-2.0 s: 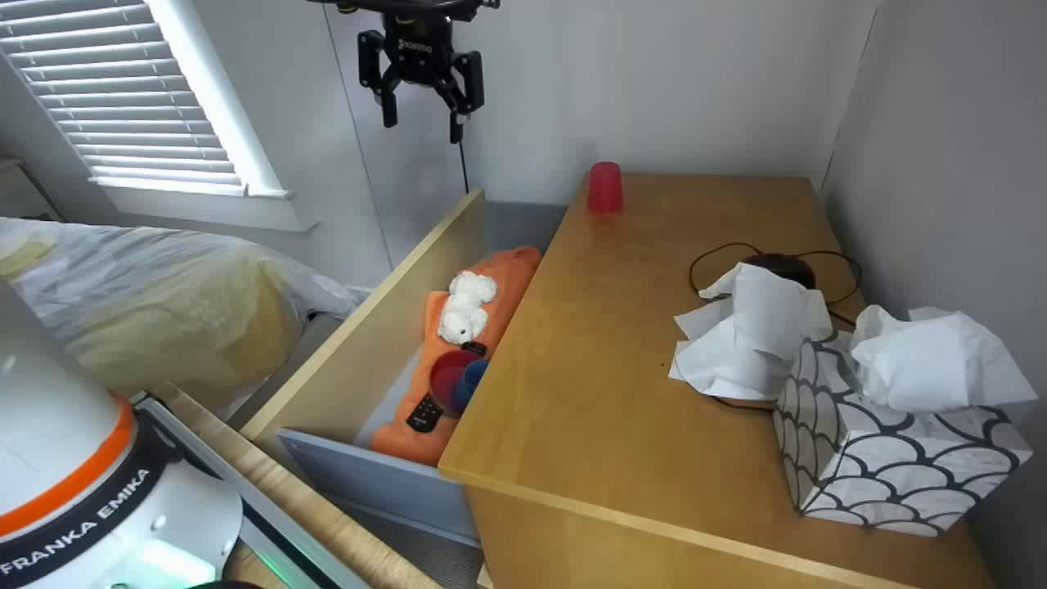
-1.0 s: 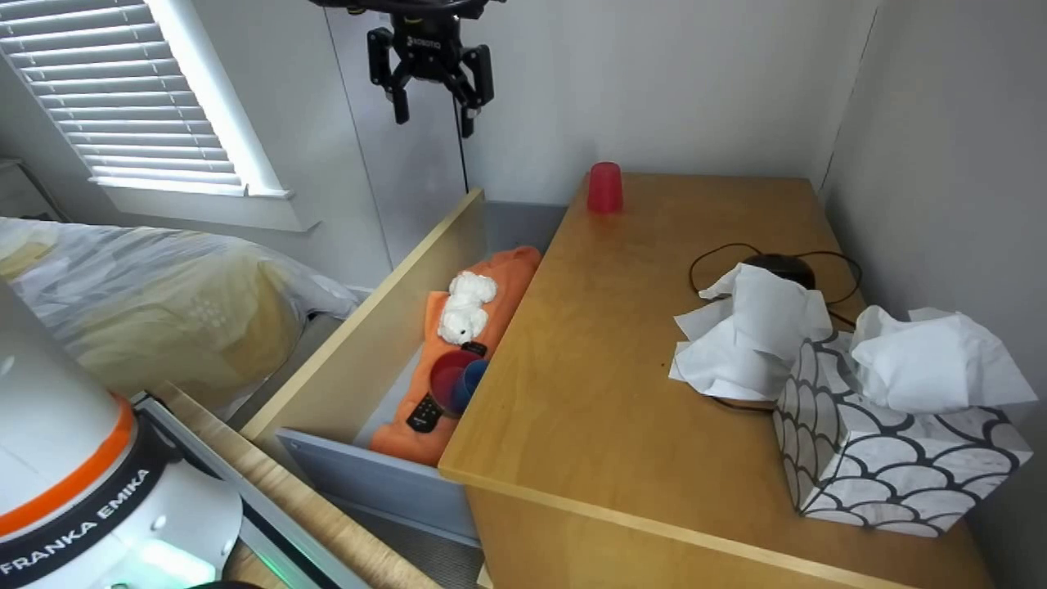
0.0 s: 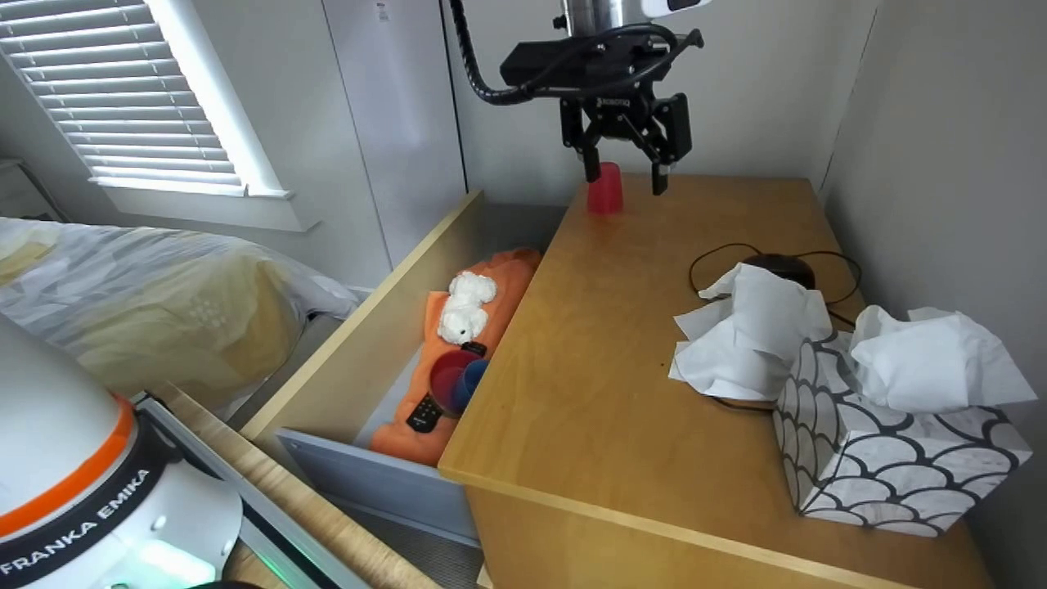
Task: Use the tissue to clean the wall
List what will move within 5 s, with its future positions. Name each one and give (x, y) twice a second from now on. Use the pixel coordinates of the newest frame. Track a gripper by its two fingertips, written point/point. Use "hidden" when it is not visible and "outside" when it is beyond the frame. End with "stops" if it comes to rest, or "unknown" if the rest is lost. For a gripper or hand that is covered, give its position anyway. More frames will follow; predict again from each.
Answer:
loose white tissue: (749, 334) (749, 334) (749, 334) (748, 334) (747, 334) (750, 325) (769, 272) (739, 175) (700, 136) (731, 115) (825, 98)
gripper: (659, 191)/(597, 182) (706, 240)/(640, 230) (764, 291)/(689, 279) (788, 324)/(712, 309) (765, 336)/(720, 324) (751, 320)/(747, 319) (776, 259)/(775, 258) (737, 153)/(737, 153) (697, 128)/(697, 128) (723, 111)/(722, 111) (802, 89)/(802, 89)

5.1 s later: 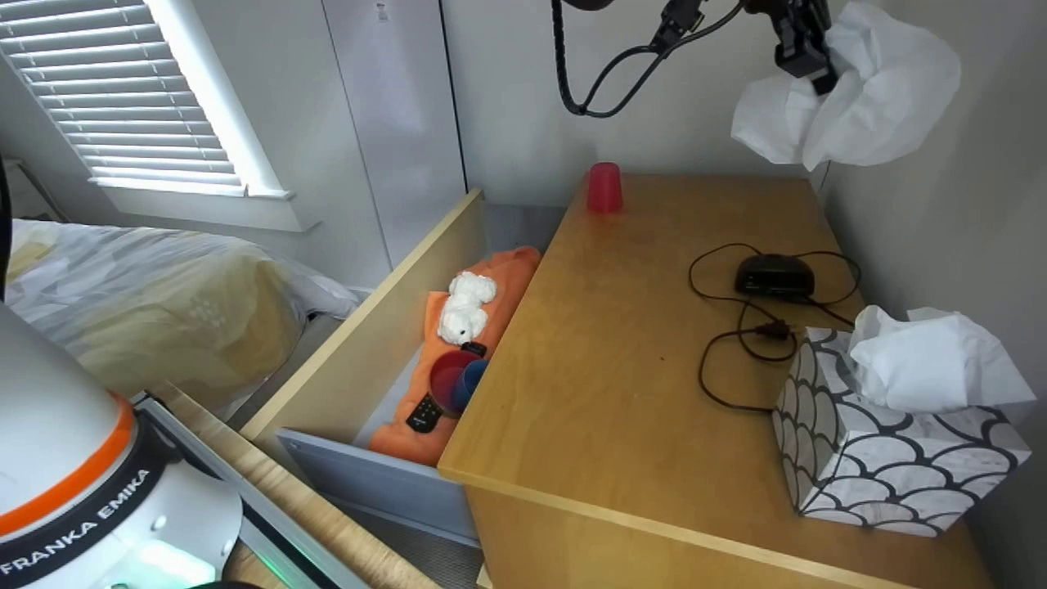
loose white tissue: (854, 93) (909, 94) (953, 92) (971, 81) (978, 67) (951, 51) (921, 57) (935, 64) (950, 69) (957, 90) (964, 101)
gripper: (829, 88)/(829, 87) (905, 85)/(905, 84) (957, 79)/(957, 79) (1007, 53)/(1007, 53) (1021, 46)/(1022, 46) (965, 20)/(965, 20) (911, 39)/(911, 39) (957, 38)/(956, 37) (970, 47)/(970, 47) (986, 81)/(986, 80) (1006, 100)/(1006, 99)

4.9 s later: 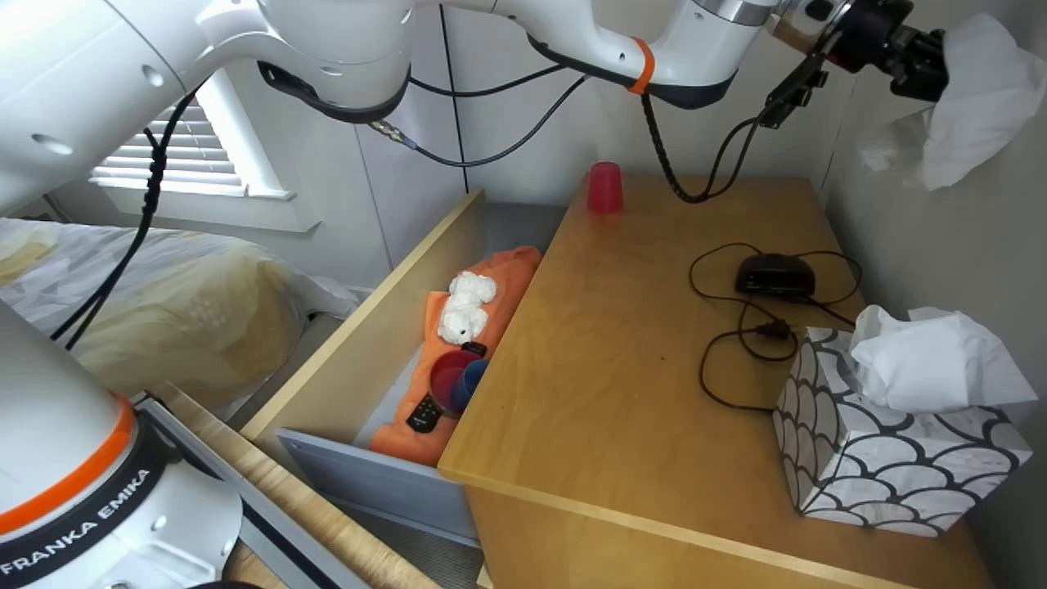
loose white tissue: (964, 103) (967, 96) (970, 88) (958, 53) (942, 15) (952, 25) (964, 42) (975, 62) (986, 83) (980, 84) (951, 86)
gripper: (1003, 99)/(1003, 98) (1008, 95)/(1008, 95) (1014, 73)/(1014, 72) (1005, 35)/(1005, 35) outside outside (1005, 14)/(1005, 14) (1022, 41)/(1022, 41) (1035, 63)/(1035, 63) (1023, 65)/(1023, 65) (964, 59)/(964, 59)

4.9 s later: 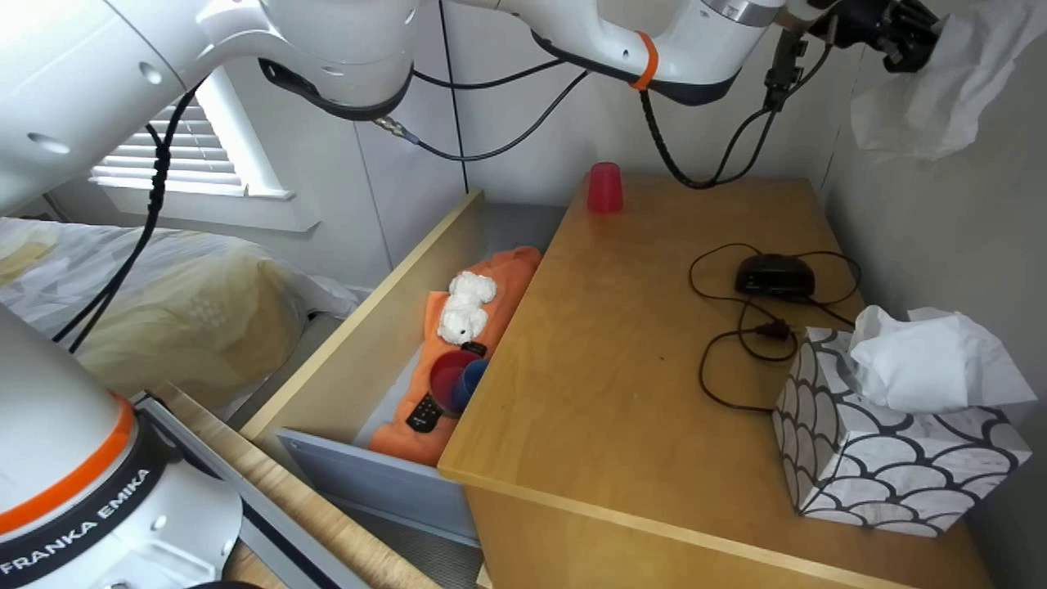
loose white tissue: (952, 85) (943, 93) (948, 102) (953, 111) (966, 134) (936, 146) (855, 143) (777, 142) (732, 169) (687, 196) (648, 221)
gripper: (968, 61)/(968, 61) (943, 72)/(943, 72) (957, 84)/(957, 84) (968, 102)/(968, 102) (995, 127)/(995, 127) (1006, 148)/(1006, 148) (902, 126)/(901, 126) (780, 134)/(780, 134) (697, 176)/(696, 176) (656, 201)/(656, 201) (647, 208)/(645, 207)

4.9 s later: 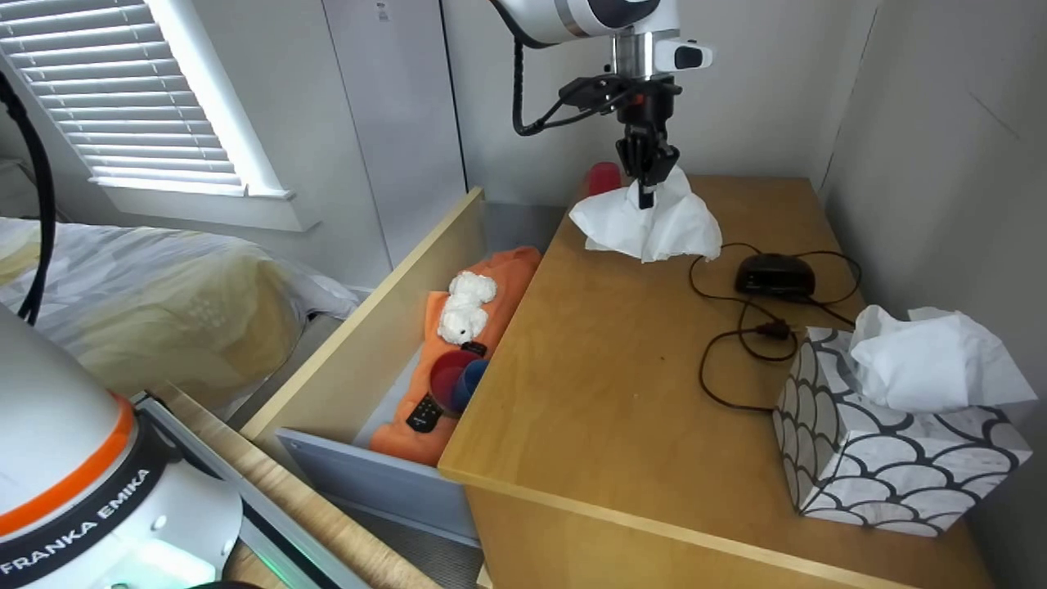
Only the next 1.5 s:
loose white tissue: (648, 219) (653, 238) (659, 257) (659, 257)
gripper: (647, 208)/(646, 208) (658, 196)/(638, 188) (679, 168)/(640, 156) (697, 152)/(643, 145)

